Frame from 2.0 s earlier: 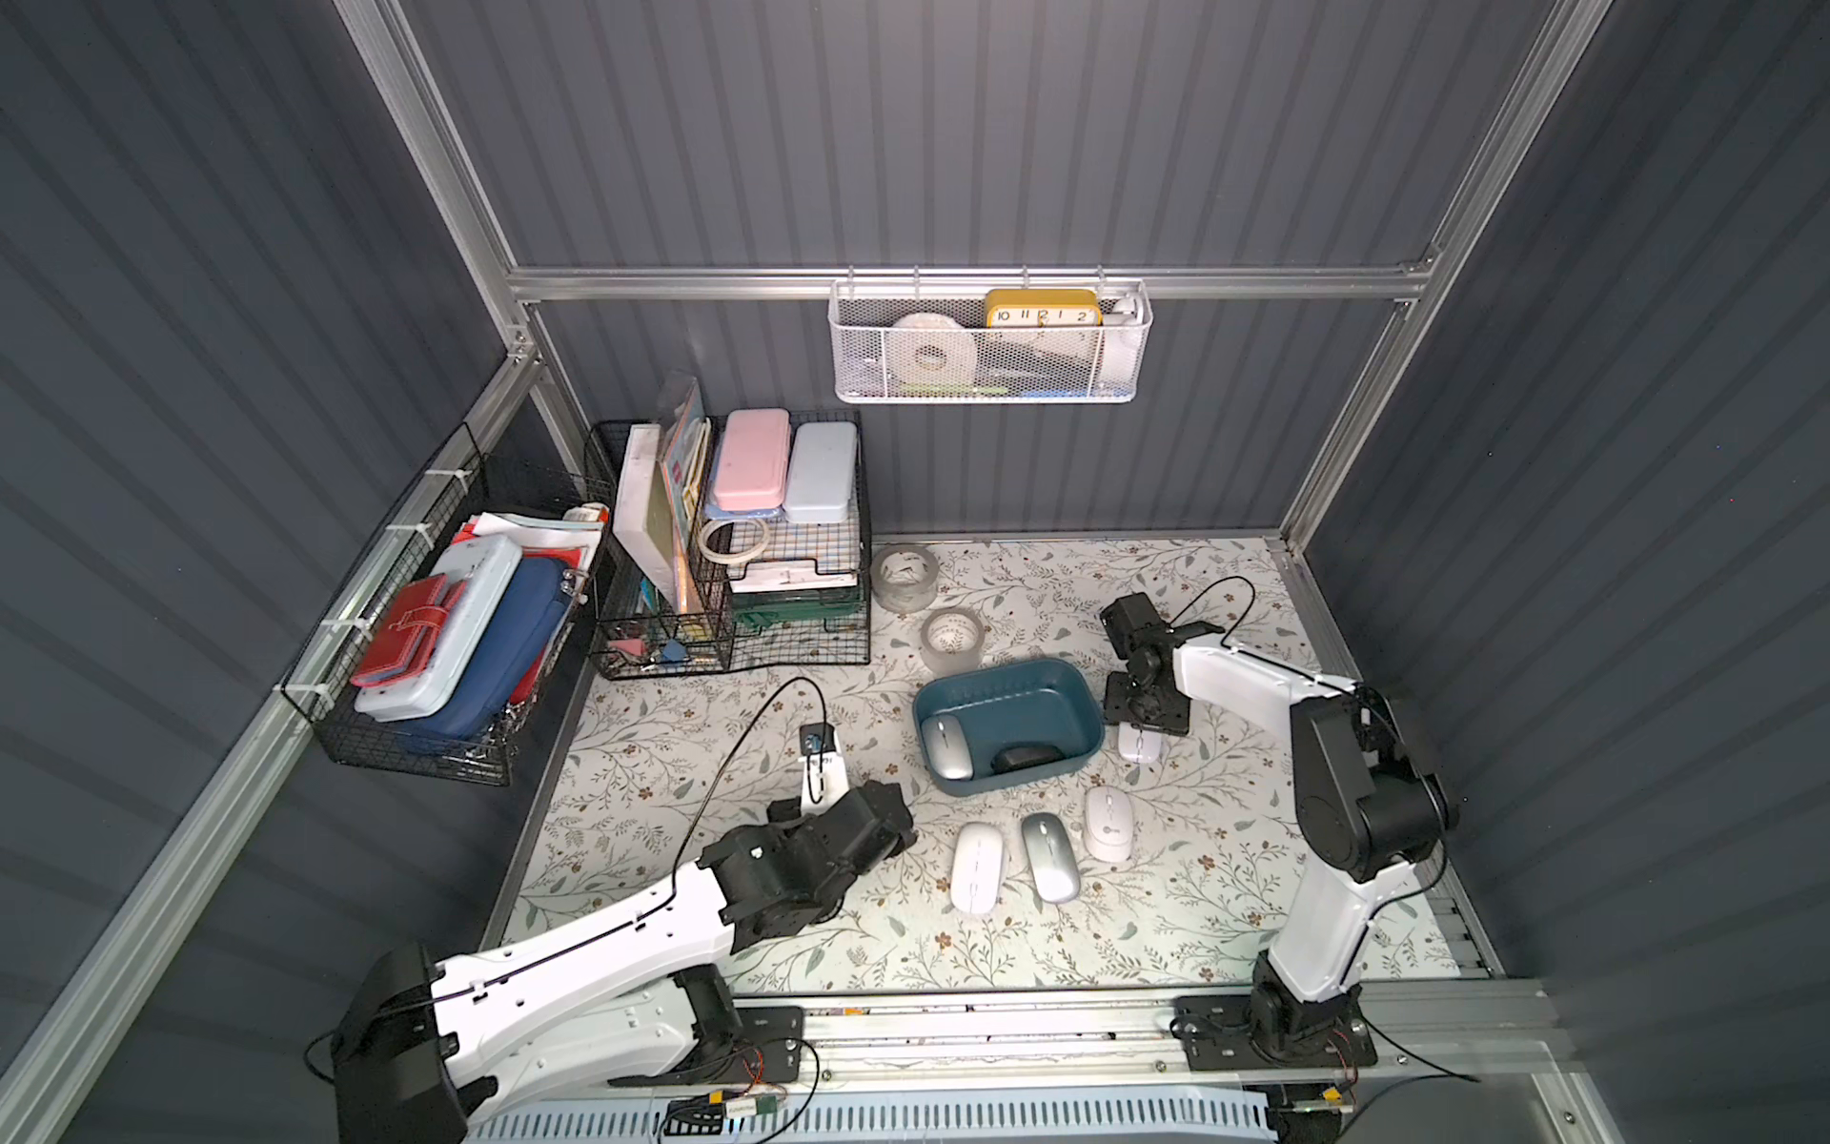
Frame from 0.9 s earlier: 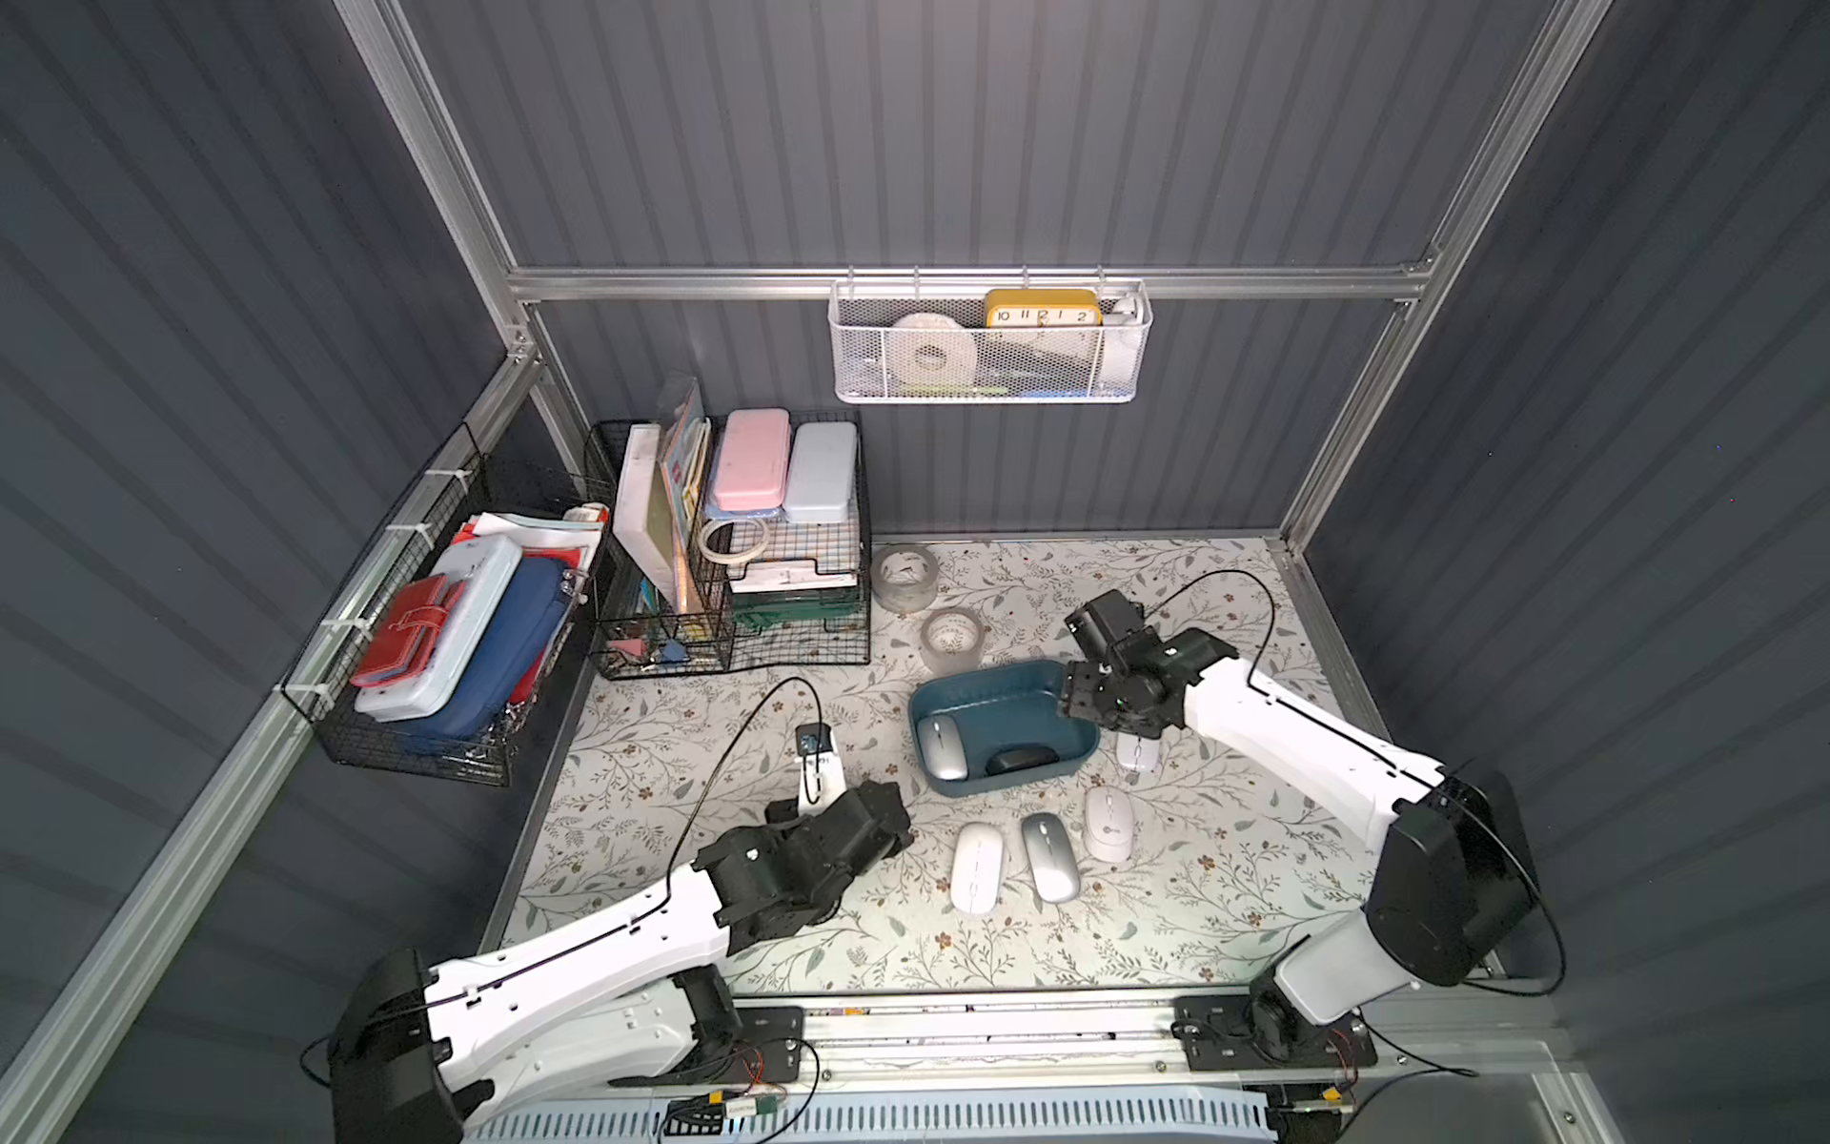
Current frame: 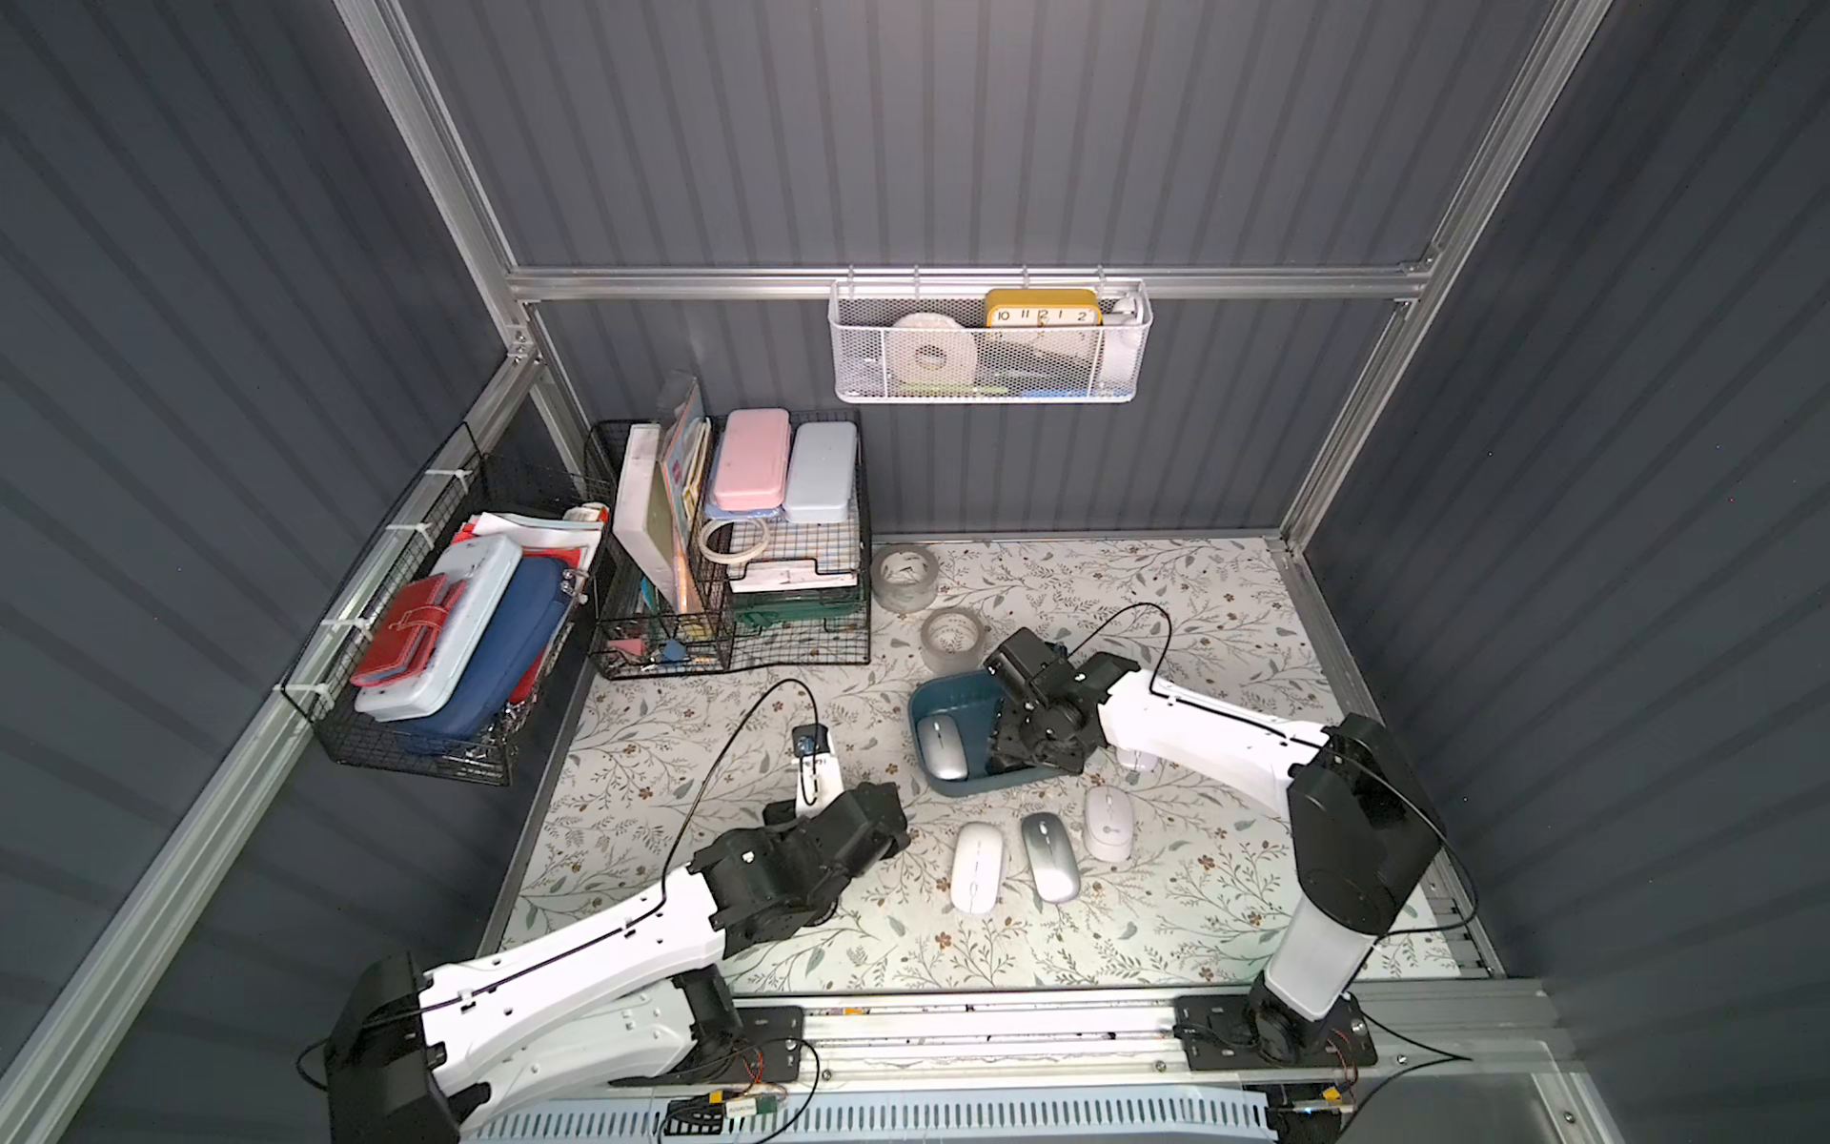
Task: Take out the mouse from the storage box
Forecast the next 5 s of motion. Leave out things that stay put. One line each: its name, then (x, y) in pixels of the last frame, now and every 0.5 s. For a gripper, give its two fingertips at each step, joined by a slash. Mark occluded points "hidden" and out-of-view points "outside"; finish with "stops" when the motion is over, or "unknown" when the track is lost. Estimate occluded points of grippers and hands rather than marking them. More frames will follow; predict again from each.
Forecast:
black mouse: (1021, 758) (1019, 756) (1020, 748) (1027, 731) (1033, 713) (1092, 712) (1187, 721) (1198, 743) (1210, 765) stops
robot's right gripper: (997, 744)/(1046, 756) (989, 742)/(1036, 754) (990, 746)/(1032, 756) (998, 745)/(1022, 750) (1006, 711)/(1026, 717) (1110, 652)/(1130, 662) (1186, 700)/(1208, 710) (1232, 751)/(1252, 757) (1216, 751)/(1238, 755) (1191, 749)/(1224, 752) (1159, 710)/(1204, 719)

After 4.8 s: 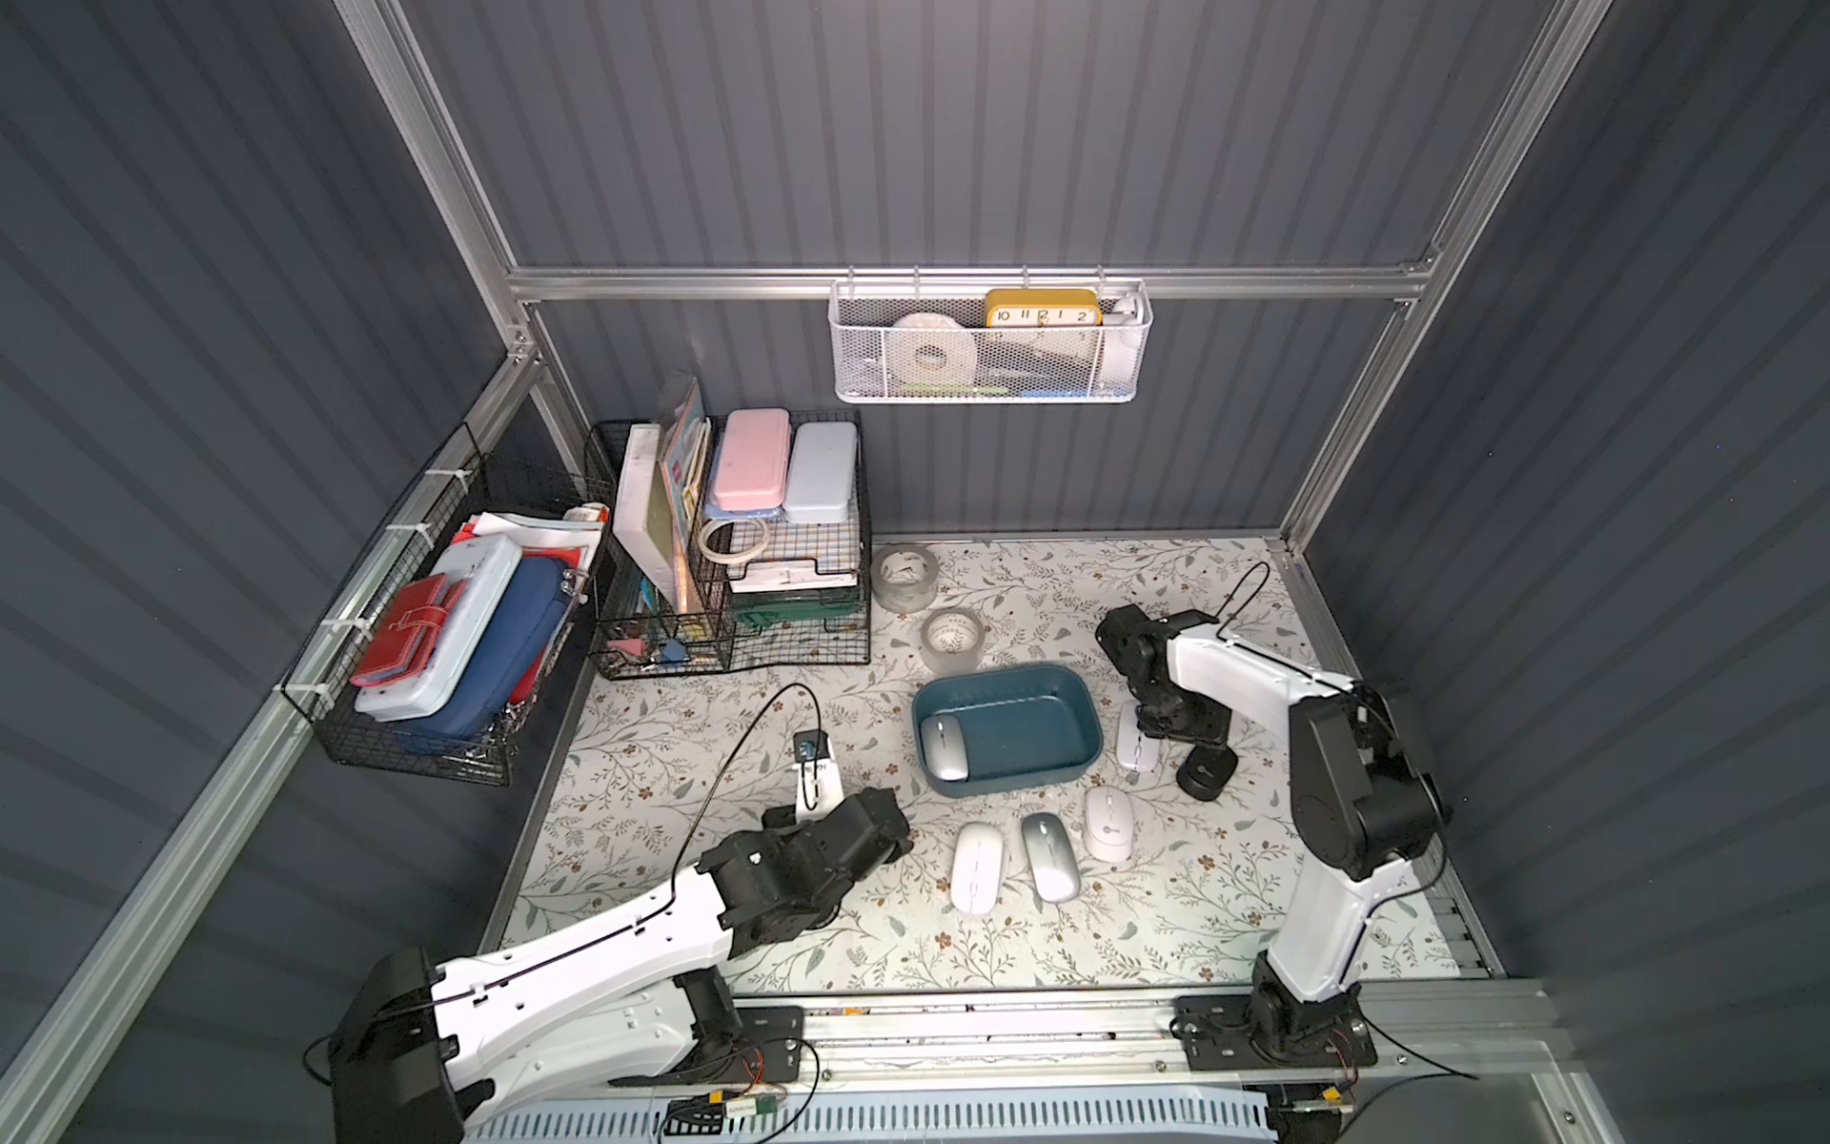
silver mouse: (944, 746) (944, 746) (944, 746) (944, 746) (951, 746) (961, 746) (958, 746) (960, 746) (964, 740) (951, 782) (914, 853)
robot's left gripper: (807, 807)/(885, 794) (807, 808)/(886, 795) (807, 805)/(885, 791) (807, 807)/(886, 794) (807, 807)/(886, 794) (807, 806)/(885, 793) (807, 807)/(886, 794) (807, 807)/(886, 793) (807, 806)/(885, 792) (752, 800)/(833, 780) (717, 802)/(799, 775)
robot's right gripper: (1182, 733)/(1222, 739) (1061, 711)/(1114, 720) (935, 715)/(985, 714) (926, 728)/(975, 724) (920, 742)/(969, 736) (952, 733)/(1002, 731) (934, 741)/(991, 743) (941, 748)/(981, 751) (947, 723)/(987, 725) (920, 766)/(964, 759) (879, 855)/(922, 843)

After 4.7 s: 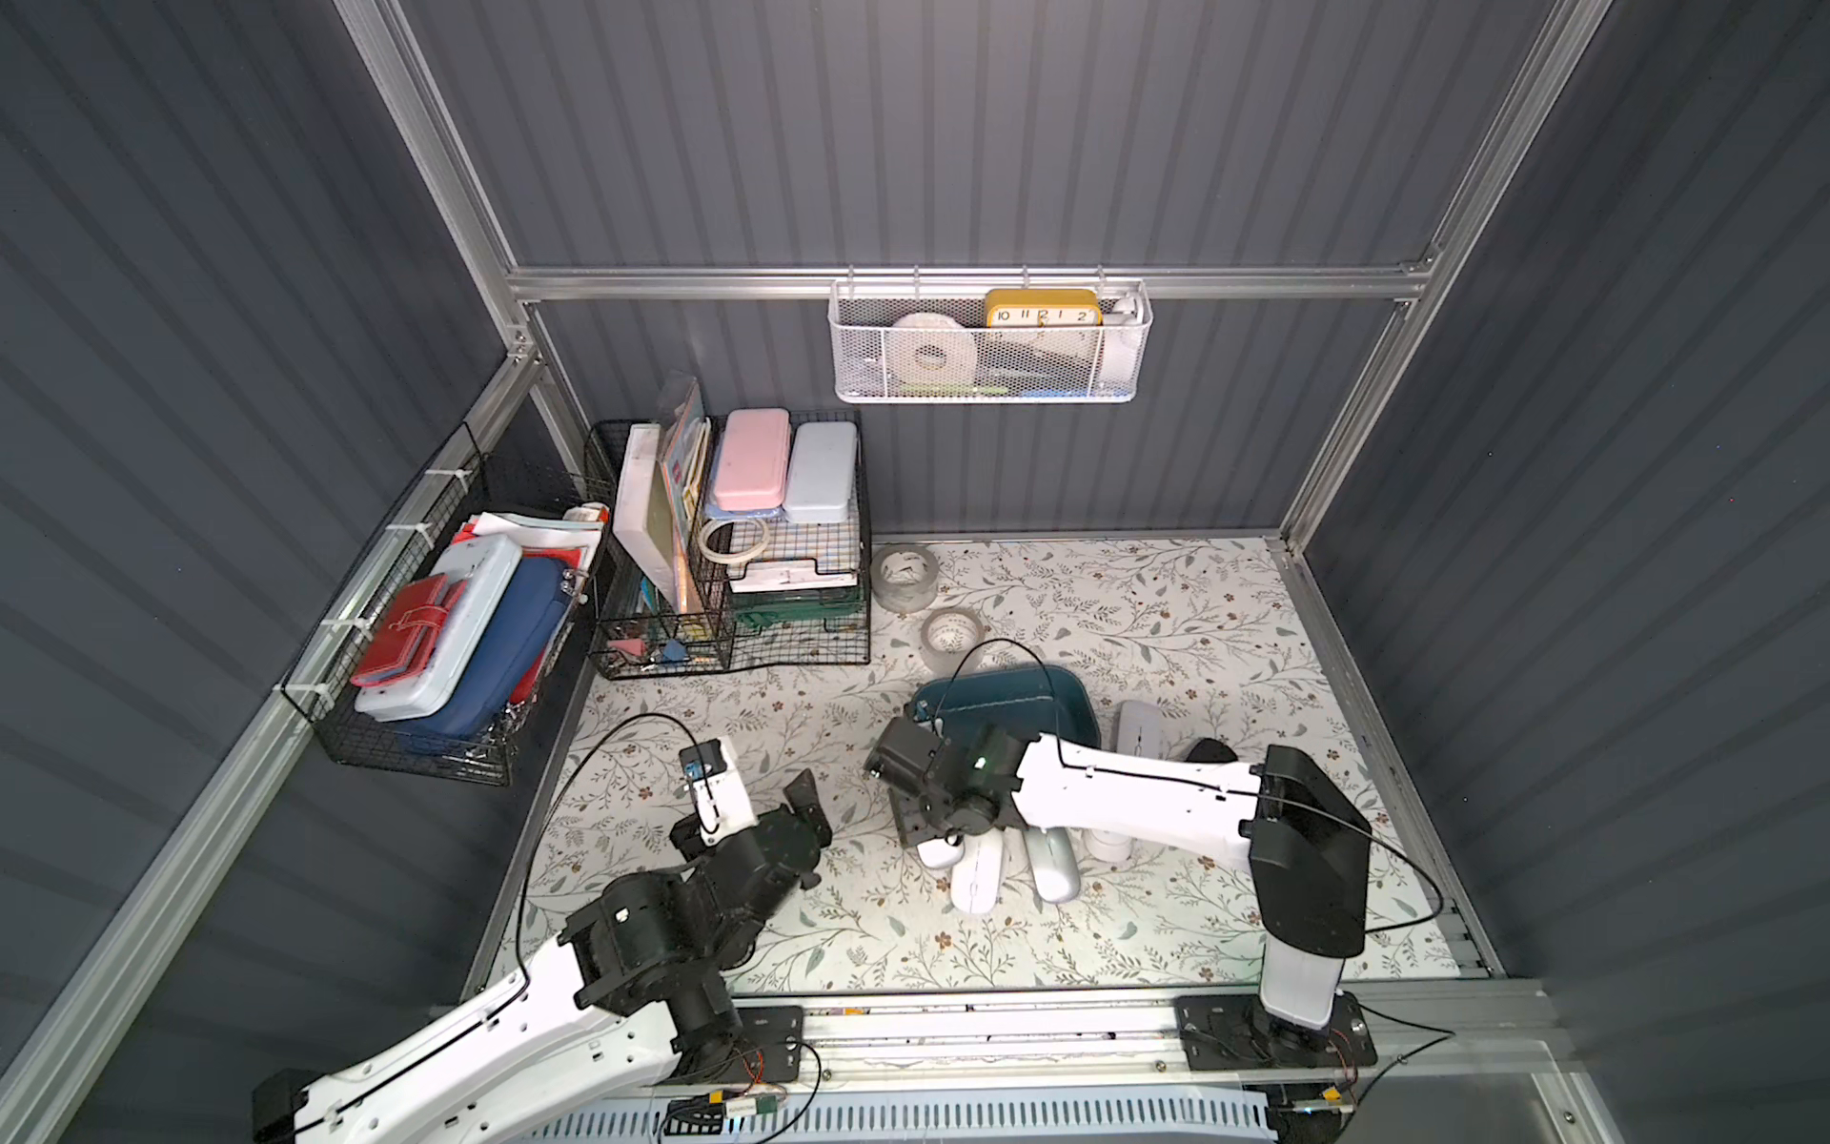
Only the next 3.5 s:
silver mouse: (935, 829) (901, 869) stops
robot's left gripper: (727, 800)/(807, 774) (712, 804)/(795, 778) (709, 805)/(791, 778) (706, 801)/(789, 773) (702, 782)/(785, 756) (745, 754)/(832, 738) (724, 680)/(802, 664) (687, 699)/(757, 685)
robot's right gripper: (904, 818)/(947, 806) (872, 865)/(915, 853) (870, 866)/(913, 854) (867, 859)/(917, 845) (954, 756)/(1015, 744) (1053, 718)/(1127, 714) (1164, 664)/(1251, 677) (1233, 678)/(1313, 703)

